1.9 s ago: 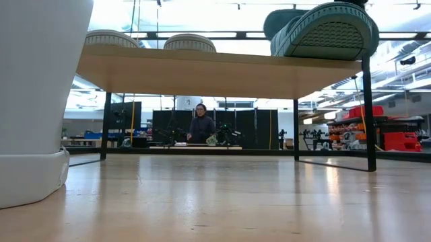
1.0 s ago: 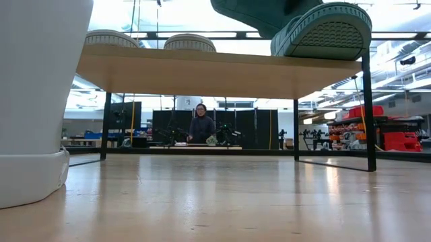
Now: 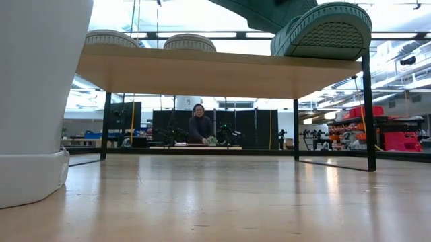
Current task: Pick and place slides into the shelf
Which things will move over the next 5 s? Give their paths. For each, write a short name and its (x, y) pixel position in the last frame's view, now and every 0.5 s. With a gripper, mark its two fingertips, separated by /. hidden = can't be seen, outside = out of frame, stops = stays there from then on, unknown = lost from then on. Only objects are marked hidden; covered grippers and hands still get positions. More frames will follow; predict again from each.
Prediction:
green slide: (273, 3) (269, 4) (275, 3) (281, 2) (261, 3) hidden hidden hidden hidden hidden (203, 1)

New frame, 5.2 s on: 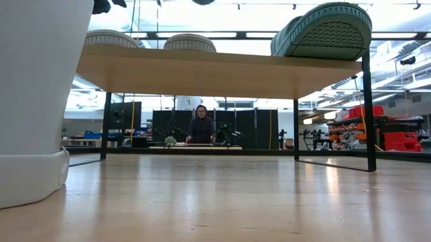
green slide: (203, 1) (217, 7) (231, 13) (242, 18) (243, 19) (244, 18) (240, 17) (239, 17) (242, 17) (245, 18) (247, 20)

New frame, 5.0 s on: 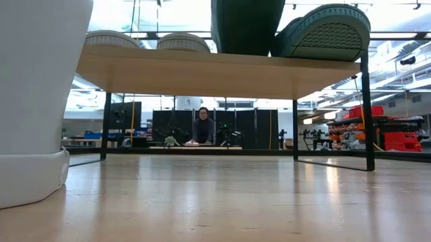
green slide: (247, 20) (244, 23) (247, 24) (250, 29) stops
left gripper: outside outside outside outside outside outside outside outside (108, 10)/(99, 6) (108, 15)/(94, 18) (108, 20)/(89, 30)
right gripper: outside outside outside outside outside outside outside outside (349, 14)/(367, 24) (338, 16)/(356, 27) (327, 19)/(345, 30)

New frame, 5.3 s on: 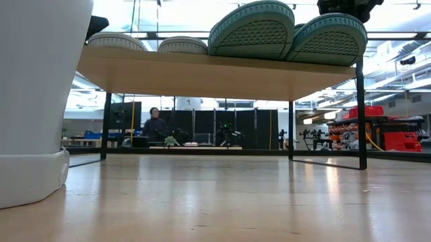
left gripper: (108, 24)/(86, 37) (106, 19)/(83, 33) (106, 32)/(82, 45) (95, 64)/(75, 63) (88, 87)/(70, 76) (87, 91)/(69, 78) stops
right gripper: (321, 20)/(339, 32) (318, 22)/(337, 34) (318, 23)/(336, 35) (318, 23)/(336, 35) (327, 25)/(344, 38) (343, 35)/(356, 49) (349, 46)/(357, 58) (346, 51)/(352, 62) (343, 54)/(349, 65) (344, 63)/(349, 72) (344, 71)/(349, 78)

